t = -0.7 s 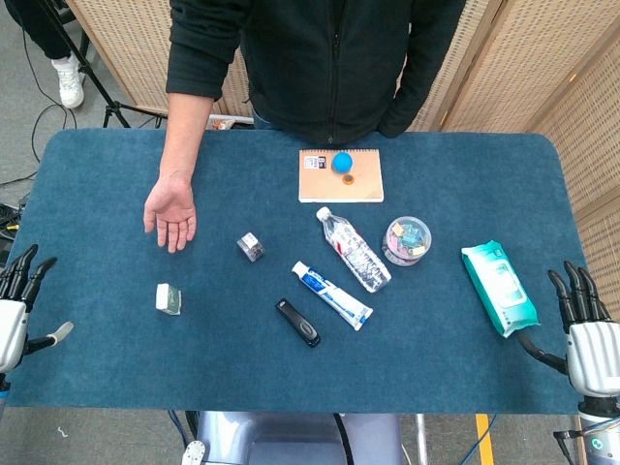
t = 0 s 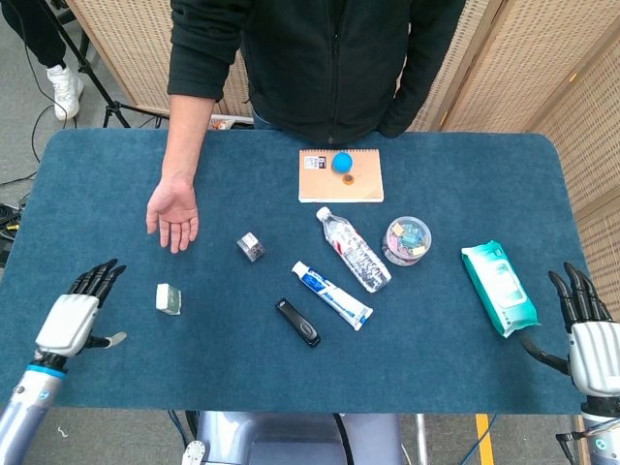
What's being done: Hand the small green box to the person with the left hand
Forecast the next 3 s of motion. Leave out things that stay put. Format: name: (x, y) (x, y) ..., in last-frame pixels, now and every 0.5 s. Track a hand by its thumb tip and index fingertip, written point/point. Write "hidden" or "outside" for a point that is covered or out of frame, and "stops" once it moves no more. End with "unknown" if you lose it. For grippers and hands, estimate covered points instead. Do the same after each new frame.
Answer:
small green box: (169, 299) (169, 299) (164, 298) (156, 260) (153, 233) (154, 230) (156, 229)
left robot hand: (125, 335)/(126, 266) (168, 325)/(176, 266) (168, 311)/(169, 285) (161, 272)/(158, 253) (161, 248)/(152, 206) (149, 255)/(130, 183) (86, 291)/(55, 219)
right robot hand: (524, 341)/(550, 272) (527, 336)/(556, 270) (527, 335)/(558, 269) stops

